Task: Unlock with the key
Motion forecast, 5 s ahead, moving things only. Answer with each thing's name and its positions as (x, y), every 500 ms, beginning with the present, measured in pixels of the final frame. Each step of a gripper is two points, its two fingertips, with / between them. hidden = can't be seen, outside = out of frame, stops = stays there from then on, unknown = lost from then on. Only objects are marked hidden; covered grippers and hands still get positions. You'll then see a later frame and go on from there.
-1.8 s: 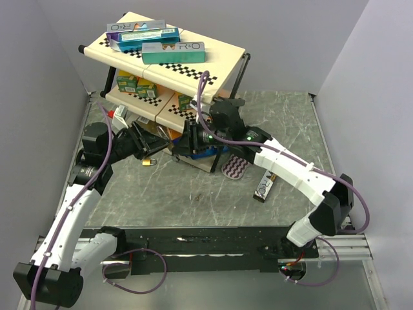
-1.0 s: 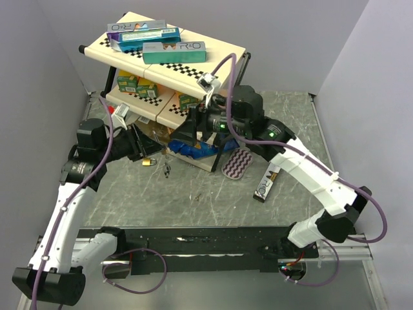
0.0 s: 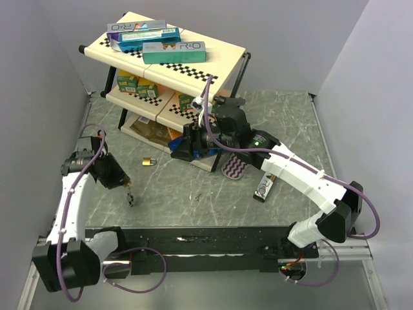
small brass padlock: (125, 182) (120, 179) (114, 176) (106, 171) (105, 171) (105, 171) (105, 171) (105, 171) (105, 171) (105, 171) hidden
key with figurine keychain: (130, 197) (125, 193) (121, 189) (117, 184) stops
robot's left gripper: (122, 183)/(128, 178) (116, 184)/(121, 180) (111, 177)/(116, 174) (103, 173)/(109, 171) (98, 173)/(112, 168) (97, 160)/(119, 152) (125, 163)/(144, 155) (132, 158)/(149, 148) (133, 158)/(150, 148) (135, 158)/(151, 148) (158, 136)/(165, 134)
robot's right gripper: (171, 155)/(182, 149) (175, 157)/(185, 150) (179, 159)/(189, 152) (181, 162)/(191, 154) (180, 163)/(190, 156) (181, 169)/(193, 161) (189, 194)/(200, 186) (192, 202)/(199, 196) (193, 201)/(196, 198) (195, 200)/(195, 200) (187, 161)/(187, 161)

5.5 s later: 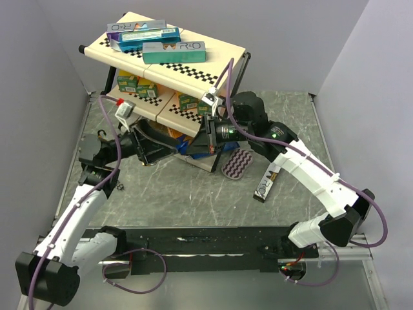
small silver keys on ring: (185, 156) (190, 151) (191, 152) (195, 153) (197, 154) (189, 160) (185, 164) (183, 164) (186, 166) (188, 169) (191, 174)
robot's left gripper: (179, 141)/(177, 149) (192, 154)/(189, 159) (193, 157)/(191, 158) (193, 158)/(193, 158) (188, 158)/(188, 158) (188, 166)/(188, 166) (187, 167)/(187, 167) (187, 167)/(187, 167) (188, 168)/(188, 168) (189, 172)/(189, 172) (191, 174)/(191, 174)
robot's right gripper: (184, 152)/(184, 152) (188, 146)/(188, 146) (190, 145)/(190, 145) (194, 148)/(194, 148) (198, 152)/(203, 150) (188, 157)/(193, 155) (182, 161)/(186, 160) (182, 161)/(188, 159) (185, 163)/(192, 162) (187, 167)/(188, 166) (189, 171)/(191, 171)

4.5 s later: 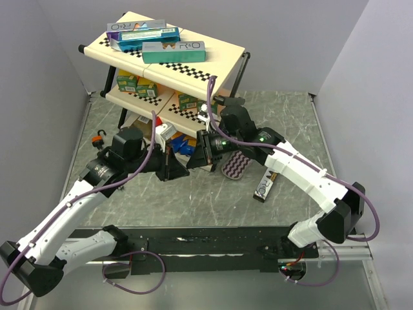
small silver keys on ring: (188, 169) (191, 174) (192, 175) (191, 159) (187, 146) (184, 143) (184, 147) (187, 160) (186, 172) (185, 184) (192, 181)
robot's left gripper: (189, 172)/(189, 172) (191, 174)/(191, 174) (187, 170)/(193, 175) (174, 148)/(184, 149) (183, 145)/(185, 144) (185, 143)/(186, 143) (184, 144)/(184, 144) (184, 161)/(184, 161) (185, 180)/(185, 180) stops
robot's right gripper: (187, 167)/(188, 167) (190, 171)/(191, 171) (191, 172)/(191, 172) (191, 158)/(191, 158) (189, 139)/(189, 139) (186, 139)/(186, 139) (185, 140)/(185, 140) (191, 157)/(196, 151) (184, 177)/(186, 173) (185, 182)/(186, 178) (185, 180)/(185, 180)

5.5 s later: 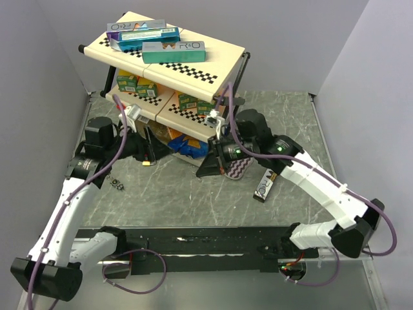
large brass padlock: (149, 161) (149, 161) (149, 161) hidden (154, 161) hidden hidden hidden hidden (170, 149) (169, 150)
small silver keys on ring: (199, 178) (207, 175) (207, 175) (206, 175) (205, 174) (205, 174) (205, 174) (205, 174) (203, 174) (188, 171) (178, 167)
robot's left gripper: (161, 148)/(173, 150) (133, 165)/(149, 158) (137, 164)/(151, 157) (145, 164)/(160, 157) (149, 172)/(165, 166) (145, 167)/(161, 164) (148, 167)/(161, 166) (149, 165)/(160, 164) (155, 164)/(161, 164) (167, 148)/(172, 144) (168, 153)/(171, 148)
robot's right gripper: (196, 174)/(196, 174) (205, 170)/(205, 170) (206, 170)/(206, 170) (205, 170)/(205, 170) (203, 170)/(203, 170) (203, 169)/(203, 169) (203, 169)/(203, 169) (203, 169)/(203, 169) (202, 169)/(202, 169) (183, 175)/(183, 175) (178, 165)/(178, 165)

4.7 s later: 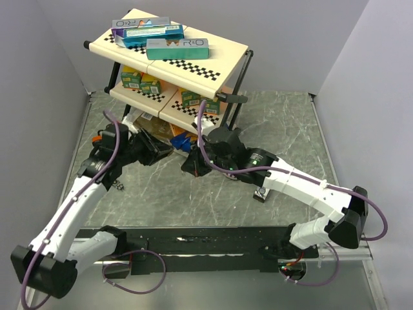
small silver keys on ring: (183, 170) (176, 165) (173, 164) (174, 164) (174, 164) (175, 164) (175, 163) (174, 162) (173, 160) (172, 158) (169, 154)
robot's right gripper: (182, 168)/(182, 168) (175, 163)/(175, 163) (174, 163)/(174, 163) (174, 161)/(174, 161) (174, 164)/(174, 164) (175, 161)/(175, 161) (176, 161)/(176, 161) (174, 162)/(174, 162) (174, 160)/(174, 160) (174, 158)/(174, 158) (171, 153)/(171, 153)

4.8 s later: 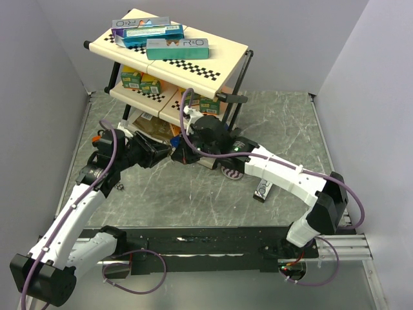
large brass padlock: (169, 149) (166, 144) (164, 141) (164, 135) (164, 131) (164, 130) (164, 136) (167, 141) (169, 146) stops
small silver keys on ring: (171, 156) (168, 151) (165, 148) (166, 142) (167, 138) (166, 137) (166, 143) (169, 149) (171, 154) stops
robot's left gripper: (168, 153)/(171, 147) (165, 149)/(168, 144) (164, 145)/(166, 139) (165, 138)/(167, 133) (166, 135)/(167, 131) (166, 133)/(167, 129) (165, 142)/(167, 137) (167, 146)/(169, 142) (169, 150)/(171, 145) stops
robot's right gripper: (172, 156)/(172, 156) (167, 150)/(167, 150) (166, 144)/(166, 144) (168, 139)/(168, 139) (168, 137)/(168, 137) (168, 134)/(168, 134) (168, 142)/(170, 141) (168, 147)/(178, 143) (171, 145)/(179, 142) (172, 156)/(181, 153) (175, 159)/(180, 157)

